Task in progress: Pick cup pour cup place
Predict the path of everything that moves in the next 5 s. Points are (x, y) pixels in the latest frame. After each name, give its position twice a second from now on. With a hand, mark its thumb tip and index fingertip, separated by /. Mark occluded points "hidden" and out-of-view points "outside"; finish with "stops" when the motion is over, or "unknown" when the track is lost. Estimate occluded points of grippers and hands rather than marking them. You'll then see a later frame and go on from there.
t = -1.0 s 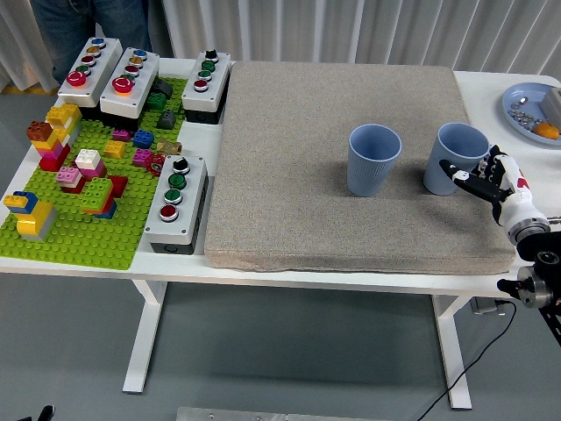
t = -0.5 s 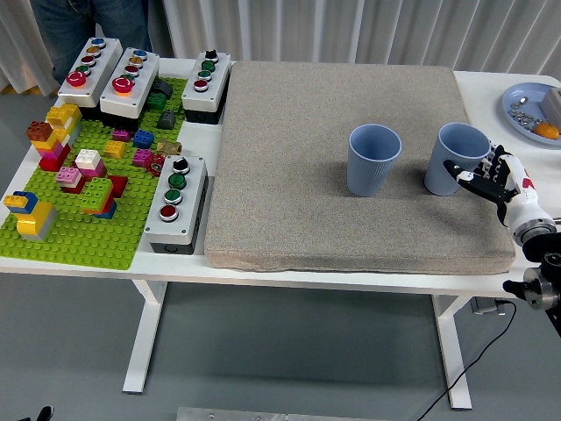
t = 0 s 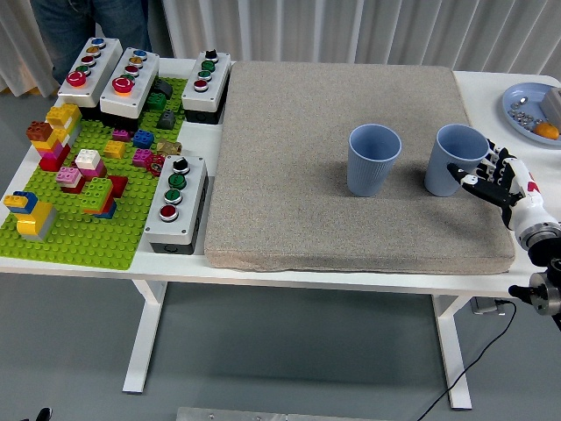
right robot hand: (450, 167)/(501, 148) (462, 155)/(502, 129) (475, 134)/(509, 101) (495, 84)/(534, 52) (523, 49)/(555, 23) (542, 22)/(559, 0) outside outside outside outside outside

